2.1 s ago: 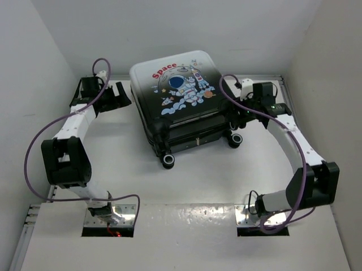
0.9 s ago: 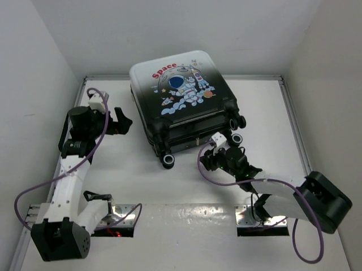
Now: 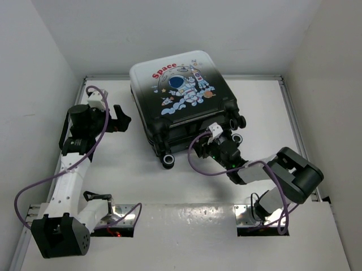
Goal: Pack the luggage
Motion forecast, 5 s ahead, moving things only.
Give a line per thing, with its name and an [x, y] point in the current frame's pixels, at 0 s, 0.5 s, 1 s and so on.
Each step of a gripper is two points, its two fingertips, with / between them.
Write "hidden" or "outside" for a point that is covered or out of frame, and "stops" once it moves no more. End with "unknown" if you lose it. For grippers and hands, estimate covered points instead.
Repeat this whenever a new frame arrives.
robot's left gripper: [111, 116]/[129, 117] [112, 116]/[129, 118] [124, 125]/[138, 129] [123, 127]/[138, 130] [123, 127]/[138, 130] [123, 128]/[138, 131] [125, 130]/[139, 133] [139, 134]/[153, 140] [146, 139]/[165, 142] [151, 140]/[171, 141] [155, 141]/[172, 140]
robot's right gripper: [193, 142]/[197, 139] [194, 140]/[194, 140] [198, 141]/[198, 141] [195, 141]/[197, 140] [196, 144]/[198, 143] [193, 144]/[197, 142] [196, 141]/[196, 141] [200, 144]/[201, 144] [203, 145]/[204, 144] [205, 144]/[206, 143] [208, 143]/[209, 143]

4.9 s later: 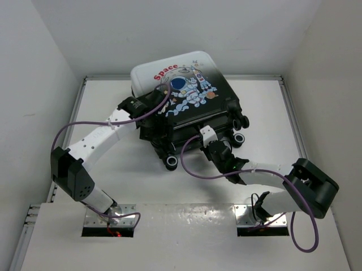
black and silver space-print suitcase: [186, 105] [186, 105] [192, 101] [192, 95] [190, 90] [188, 86] [185, 85] [179, 86] [175, 88] stops
robot's left gripper: [154, 140]/[172, 140] [155, 149]/[170, 149] [155, 141]/[166, 140] [149, 129]/[160, 128] [144, 119]/[154, 118] [140, 111]/[151, 110] [137, 110]/[147, 110] [125, 109]/[140, 107] [114, 82]/[131, 85] [175, 98]/[190, 105] [188, 103]/[206, 109]
robot's right gripper: [208, 143]/[208, 143] [209, 142]/[210, 142] [213, 141]/[214, 140] [236, 135]/[236, 134] [241, 127]/[241, 127] [237, 106]/[238, 106] [234, 82]/[235, 82] [238, 95]/[249, 96] [225, 106]/[226, 106] [240, 111]/[242, 112] [256, 123]/[258, 124]

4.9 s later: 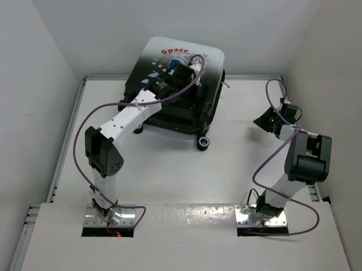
black and silver space-print suitcase: [175, 88] [175, 88] [175, 88] [176, 88] [176, 88] [178, 95] [182, 103] stops
robot's left gripper: [187, 102]/[205, 108] [183, 112]/[203, 119] [176, 127]/[196, 133] [187, 124]/[206, 129] [198, 120]/[210, 123] [195, 124]/[204, 131] [155, 139]/[156, 151] [147, 135]/[147, 146] stops
robot's right gripper: [255, 121]/[257, 122] [260, 129]/[261, 130] [258, 135]/[260, 136] [262, 136]/[264, 137] [261, 138]/[263, 139] [257, 135]/[261, 137] [242, 135]/[249, 134] [225, 158]/[229, 154] [216, 149]/[220, 147] [212, 144]/[217, 142] [211, 141]/[214, 140]

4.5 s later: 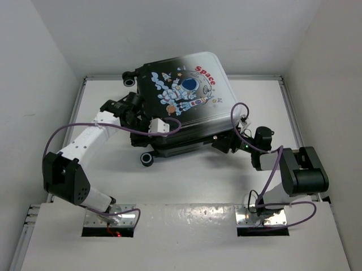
black and silver space-print suitcase: [183, 104] [182, 104] [181, 103] [180, 102] [179, 103] [179, 101] [178, 96] [176, 86] [176, 82] [176, 83] [170, 84]
robot's left gripper: [146, 134]/[146, 145] [145, 133]/[145, 144] [144, 132]/[144, 143] [144, 132]/[144, 142] [130, 132]/[131, 142] [128, 129]/[128, 139] [127, 125]/[127, 135] [123, 98]/[124, 107] [122, 98]/[124, 108] [94, 83]/[111, 89] [78, 65]/[99, 71]
robot's right gripper: [212, 144]/[217, 142] [211, 141]/[215, 140] [210, 142]/[212, 141] [210, 140]/[210, 140] [220, 140]/[220, 140] [233, 132]/[233, 132] [237, 124]/[238, 124] [229, 97]/[230, 97] [226, 76]/[226, 75] [224, 79]/[225, 79] [215, 85]/[215, 84]

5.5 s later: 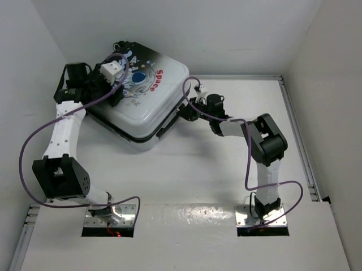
black and silver space-print suitcase: [136, 94] [134, 90] [139, 90] [140, 90] [140, 90] [141, 90] [141, 90] [137, 89] [132, 90] [129, 91] [126, 91]
robot's left gripper: [111, 83]/[124, 95] [157, 120]/[163, 132] [167, 128]/[175, 141] [170, 128]/[175, 141] [181, 114]/[185, 123] [180, 112]/[185, 121] [180, 114]/[182, 117] [179, 115]/[181, 118] [166, 123]/[168, 125] [153, 132]/[153, 134] [147, 133]/[147, 136]
robot's right gripper: [179, 112]/[180, 111] [186, 100]/[186, 100] [193, 99]/[193, 99] [193, 99]/[193, 99] [194, 99]/[194, 98] [195, 97]/[196, 97] [197, 94]/[197, 94] [195, 94]/[196, 94] [191, 101]/[191, 100] [197, 96]/[197, 95] [190, 86]/[190, 85]

